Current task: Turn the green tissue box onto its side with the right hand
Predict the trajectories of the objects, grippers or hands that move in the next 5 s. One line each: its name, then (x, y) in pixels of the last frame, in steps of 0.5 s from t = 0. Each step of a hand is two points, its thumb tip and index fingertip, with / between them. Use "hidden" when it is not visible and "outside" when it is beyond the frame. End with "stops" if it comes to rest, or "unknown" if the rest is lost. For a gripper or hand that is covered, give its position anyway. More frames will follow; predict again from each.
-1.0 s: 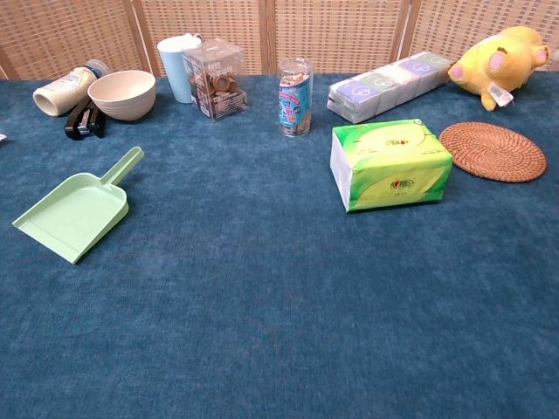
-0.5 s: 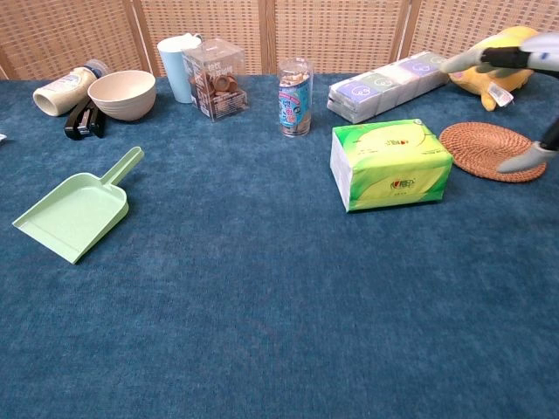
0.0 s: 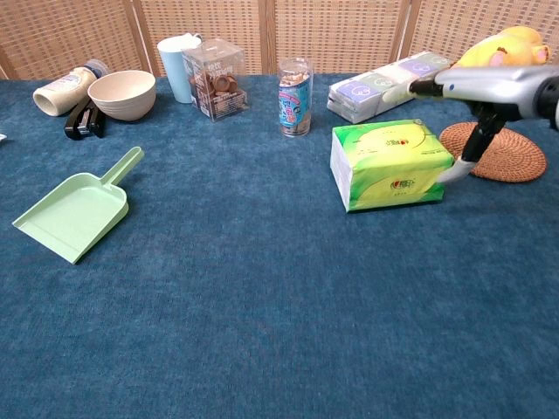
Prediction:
green tissue box: (390, 165) (394, 169) (395, 185) (439, 246) (444, 216) (439, 206) (438, 203) (438, 203) (433, 195) (434, 214) (429, 214)
five-fingered robot hand: (437, 180)/(383, 98) (428, 181)/(390, 134) (429, 192)/(390, 144) (480, 240)/(432, 201) (482, 209)/(430, 149) (470, 160)/(427, 95) (489, 184)/(425, 100) (467, 221)/(410, 128) (457, 189)/(422, 155) (455, 198)/(418, 168) (455, 187)/(414, 145)

